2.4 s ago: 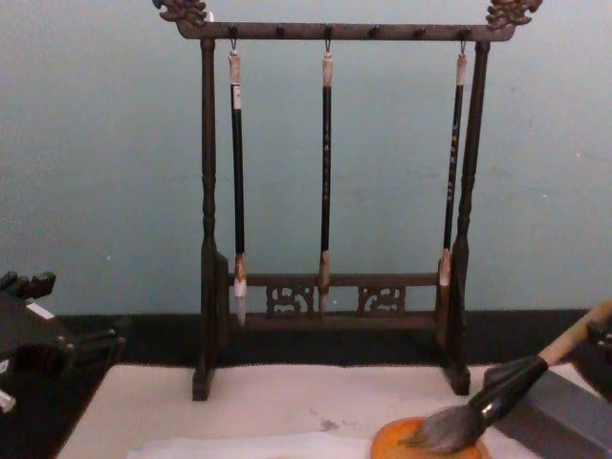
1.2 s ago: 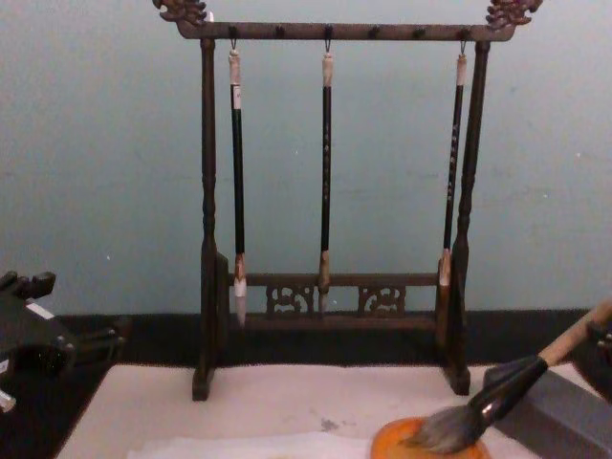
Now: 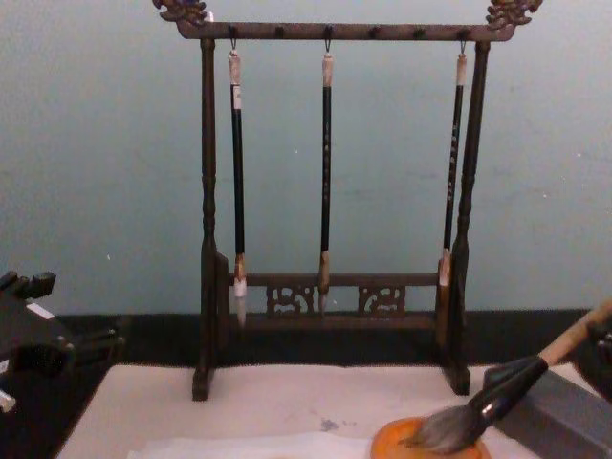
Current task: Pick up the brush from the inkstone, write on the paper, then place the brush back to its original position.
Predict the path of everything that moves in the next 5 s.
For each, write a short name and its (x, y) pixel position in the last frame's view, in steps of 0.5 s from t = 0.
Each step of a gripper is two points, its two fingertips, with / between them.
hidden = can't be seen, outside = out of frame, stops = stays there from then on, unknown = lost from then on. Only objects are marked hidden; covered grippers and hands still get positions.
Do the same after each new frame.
right gripper: (591, 331)/(610, 320) (590, 320)/(610, 316) (590, 278)/(610, 299) (571, 284)/(610, 318) (555, 289)/(610, 333) (555, 294)/(610, 339) (556, 299)/(610, 344) (558, 300)/(610, 345) (558, 299)/(610, 344) (563, 298)/(610, 343) (559, 295)/(608, 341)

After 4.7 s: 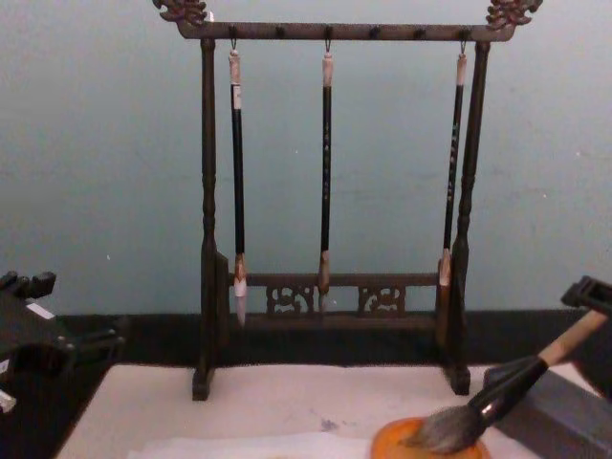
large calligraphy brush with wooden handle: (514, 379) (514, 379) (514, 379) (514, 379) (515, 379) (515, 378) (515, 376) (503, 318) (464, 284) (412, 263) (352, 264)
right gripper: (566, 296)/(610, 342) (554, 293)/(605, 340) (546, 292)/(599, 338) (550, 298)/(595, 335) (559, 307)/(589, 330) (567, 312)/(582, 322) (564, 307)/(580, 317) (548, 246)/(566, 254) (497, 203)/(518, 207) (427, 181)/(451, 184) (351, 186)/(379, 187)

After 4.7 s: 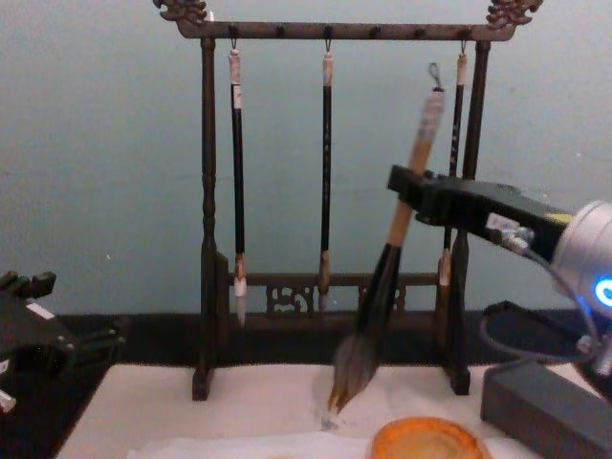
large calligraphy brush with wooden handle: (388, 257) (327, 269) (306, 299) (312, 314) (324, 325) (345, 302) (370, 272) (394, 241) (438, 285) (482, 329) (506, 358)
right gripper: (393, 178)/(419, 182) (322, 192)/(352, 190) (298, 222)/(328, 221) (299, 237)/(330, 235) (307, 249)/(340, 245) (331, 227)/(364, 224) (359, 197)/(391, 196) (386, 167)/(419, 167) (452, 210)/(480, 214) (517, 253)/(540, 261) (552, 284)/(572, 295)

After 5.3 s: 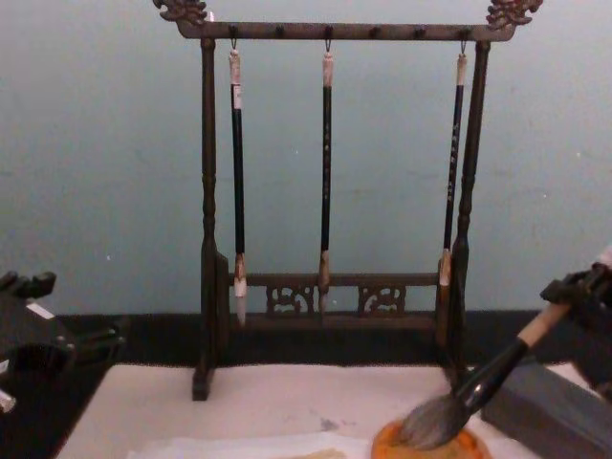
large calligraphy brush with wooden handle: (503, 362) (500, 369) (501, 375) (504, 377) (506, 380) (508, 383) stops
right gripper: (546, 292)/(566, 302) (541, 302)/(561, 312) (542, 308)/(562, 318) (543, 306)/(568, 322) (537, 300)/(574, 328) (531, 294)/(580, 335) (534, 292)/(591, 340) (552, 299)/(609, 344) (582, 300)/(610, 337) (566, 315)/(610, 335) (539, 335)/(609, 335)

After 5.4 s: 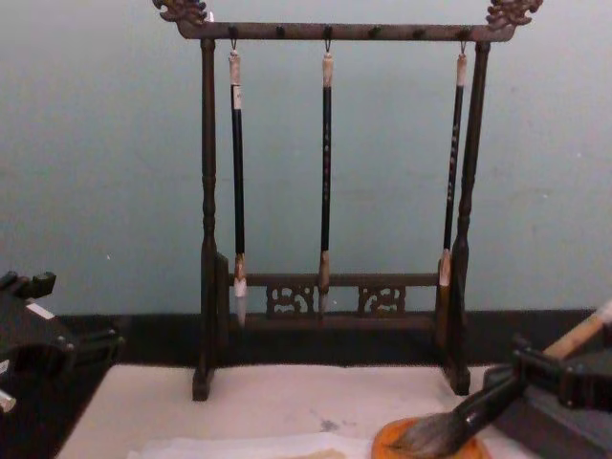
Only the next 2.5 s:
right gripper: (517, 351)/(608, 335) (510, 370)/(601, 347) stops

